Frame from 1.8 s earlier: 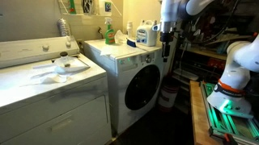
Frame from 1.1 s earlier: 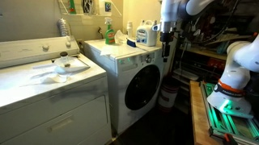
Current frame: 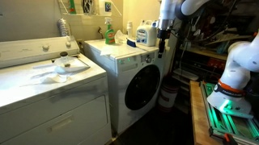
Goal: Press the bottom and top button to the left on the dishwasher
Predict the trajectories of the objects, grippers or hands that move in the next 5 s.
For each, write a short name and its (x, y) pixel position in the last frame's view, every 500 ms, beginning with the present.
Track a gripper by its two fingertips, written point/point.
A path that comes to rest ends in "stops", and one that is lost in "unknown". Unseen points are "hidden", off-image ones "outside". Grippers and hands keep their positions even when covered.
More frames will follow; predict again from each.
gripper: (160, 54)/(160, 58) (160, 54)/(156, 57) (156, 61)/(152, 63) (150, 64)/(149, 64) (149, 63)/(149, 63) (147, 65)/(147, 65) (144, 65)/(144, 65) (143, 65)/(143, 65) (144, 66)/(144, 66) (147, 66)/(147, 66) (145, 61)/(145, 61)

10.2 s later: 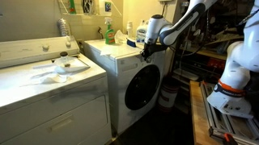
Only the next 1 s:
gripper: (145, 60)/(145, 60) (154, 54)/(151, 55) (163, 46)/(157, 48)

